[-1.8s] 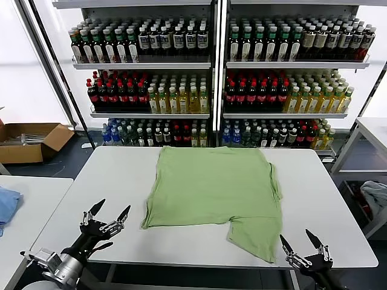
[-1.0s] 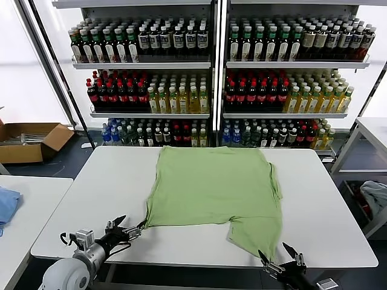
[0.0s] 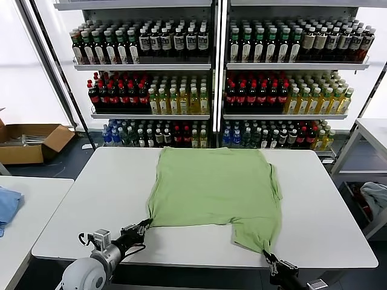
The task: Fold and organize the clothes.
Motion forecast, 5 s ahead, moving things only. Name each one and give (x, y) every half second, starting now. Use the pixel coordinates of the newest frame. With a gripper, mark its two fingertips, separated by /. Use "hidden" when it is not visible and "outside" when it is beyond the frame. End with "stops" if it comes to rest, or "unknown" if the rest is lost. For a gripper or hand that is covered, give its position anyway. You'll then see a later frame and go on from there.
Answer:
light green shirt: (218, 191) (216, 193) (213, 199) (212, 200) (212, 193) (211, 188) (210, 187) (210, 187) (208, 193) (202, 206) (197, 217)
robot's left gripper: (149, 227)/(151, 228) (148, 226)/(149, 227) (141, 222)/(142, 222) (132, 222)/(134, 222) (135, 197)/(136, 198) (141, 187)/(142, 187) (131, 191)/(142, 191) (133, 205)/(150, 206) (144, 209)/(149, 209) (137, 221)/(138, 221) (120, 243)/(122, 243)
robot's right gripper: (267, 252)/(265, 252) (263, 241)/(262, 241) (268, 248)/(266, 248) (276, 240)/(275, 240) (275, 201)/(273, 201) (267, 181)/(265, 182) (275, 187)/(261, 190) (277, 210)/(262, 213) (272, 216)/(268, 216) (270, 226)/(268, 226) (269, 244)/(265, 245)

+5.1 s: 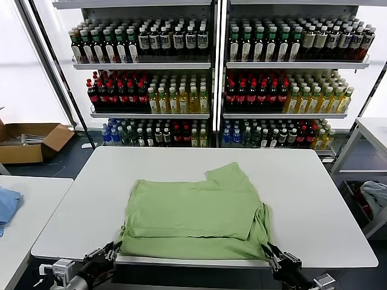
light green shirt: (197, 217) (197, 218) (197, 218) (197, 218) (197, 218) (197, 218) (196, 217) (195, 217) (195, 227) (197, 233) (197, 233)
robot's left gripper: (117, 242)/(121, 243) (103, 222)/(121, 224) (117, 194)/(138, 198) (124, 181)/(143, 184) (130, 181)/(148, 184) (138, 185)/(147, 187) (142, 178)/(143, 178) (136, 173)/(137, 173) (129, 197)/(130, 197) (114, 216)/(124, 218) (104, 222)/(127, 223)
robot's right gripper: (271, 242)/(264, 244) (281, 206)/(261, 212) (263, 173)/(245, 178) (250, 163)/(233, 168) (242, 166)/(227, 171) (234, 170)/(229, 172) (232, 166)/(231, 166) (240, 165)/(239, 165) (251, 198)/(250, 198) (277, 211)/(267, 212) (316, 213)/(292, 215)

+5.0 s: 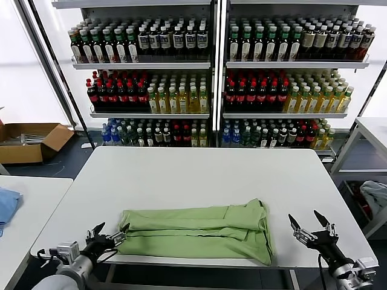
light green shirt: (197, 233) (197, 233) (196, 233) (170, 228) (124, 218) (126, 217) (137, 220) (140, 222) (141, 222) stops
robot's left gripper: (104, 222)/(127, 223) (112, 232)/(135, 230) (122, 232)/(134, 231) (114, 217)/(115, 217) (55, 189)/(56, 189) (72, 174)/(73, 174) (133, 197)/(135, 197) (161, 217)/(169, 220) (139, 197)/(160, 203) (93, 199)/(117, 199) (95, 208)/(117, 207)
robot's right gripper: (316, 213)/(292, 215) (320, 219)/(295, 221) (321, 220)/(296, 222) (326, 218)/(300, 219) (324, 216)/(299, 217) (323, 219)/(298, 220) (325, 221)/(300, 222) (322, 221)/(297, 221) (319, 222)/(294, 223) (317, 222)/(292, 223) (320, 223)/(295, 224)

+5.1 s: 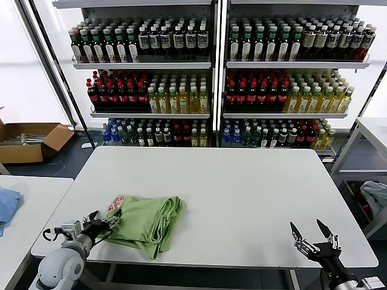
light green shirt: (143, 223) (146, 224) (140, 222) (74, 213) (60, 207) (129, 212) (165, 213) (180, 220) (180, 220) (183, 221) (199, 228)
robot's left gripper: (96, 210)/(118, 209) (111, 213)/(127, 212) (116, 212)/(119, 211) (54, 202)/(57, 201) (24, 184)/(27, 184) (115, 184)/(117, 183) (174, 193)/(176, 192) (185, 193)/(197, 189) (143, 190)/(163, 183) (119, 193)/(140, 185) (116, 195)/(138, 187)
robot's right gripper: (319, 222)/(294, 223) (320, 222)/(295, 223) (319, 220)/(294, 221) (314, 219)/(289, 220) (314, 221)/(289, 223) (318, 224)/(292, 225) (313, 227)/(287, 229) (293, 225)/(268, 228) (252, 220)/(230, 224) (220, 225)/(207, 229) (231, 229)/(229, 230)

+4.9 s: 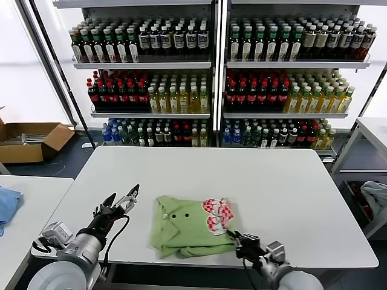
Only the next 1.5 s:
light green shirt: (195, 227) (216, 231) stops
robot's left gripper: (116, 195)/(137, 187) (120, 196)/(142, 189) (112, 196)/(135, 191) (97, 198)/(124, 196)
robot's right gripper: (223, 228)/(220, 229) (260, 231)/(254, 233) (289, 227)/(267, 232) (313, 225)/(288, 227)

